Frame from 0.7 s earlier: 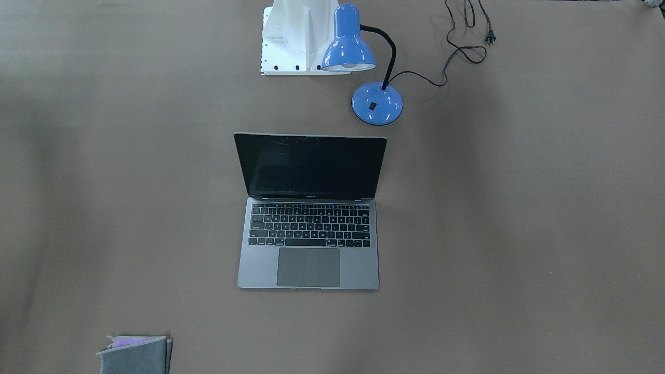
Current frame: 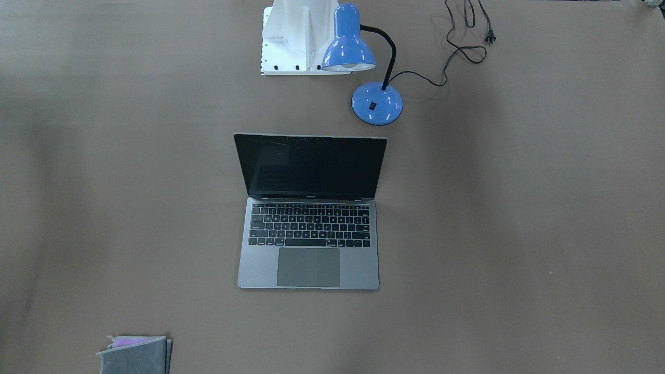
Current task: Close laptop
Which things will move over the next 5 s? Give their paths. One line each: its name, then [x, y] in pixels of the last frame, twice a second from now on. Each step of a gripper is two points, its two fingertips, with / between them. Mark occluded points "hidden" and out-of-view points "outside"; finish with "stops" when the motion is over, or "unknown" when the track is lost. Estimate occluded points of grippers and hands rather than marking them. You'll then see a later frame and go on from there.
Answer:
robot's left gripper: outside outside outside outside [640, 90]/[608, 89] [509, 97]/[480, 98] [431, 110]/[410, 111] [383, 125]/[383, 125] [372, 135]/[372, 135] [368, 143]/[368, 143] [366, 151]/[366, 151]
robot's right gripper: outside outside outside outside [64, 92]/[15, 100] [178, 80]/[137, 86] [227, 81]/[202, 84] [230, 97]/[230, 97] [243, 113]/[243, 113] [250, 129]/[250, 129] [255, 140]/[255, 140]

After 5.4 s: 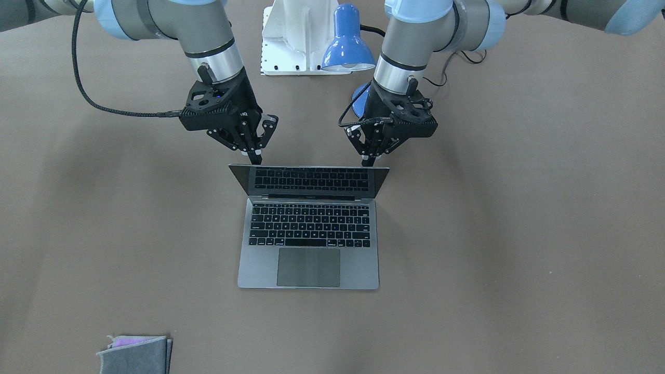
grey laptop: [309, 228] [309, 237] [309, 243] stops
robot's left gripper: [365, 173]/[365, 173] [370, 214]/[370, 214] [367, 254]/[367, 254] [363, 264]/[363, 264] [390, 244]/[390, 244] [511, 179]/[511, 179] outside/[659, 125] outside outside outside outside
robot's right gripper: [258, 163]/[258, 163] [266, 202]/[266, 202] [271, 238]/[271, 238] [274, 247]/[274, 247] [236, 239]/[236, 239] [93, 196]/[93, 196] outside outside outside outside outside

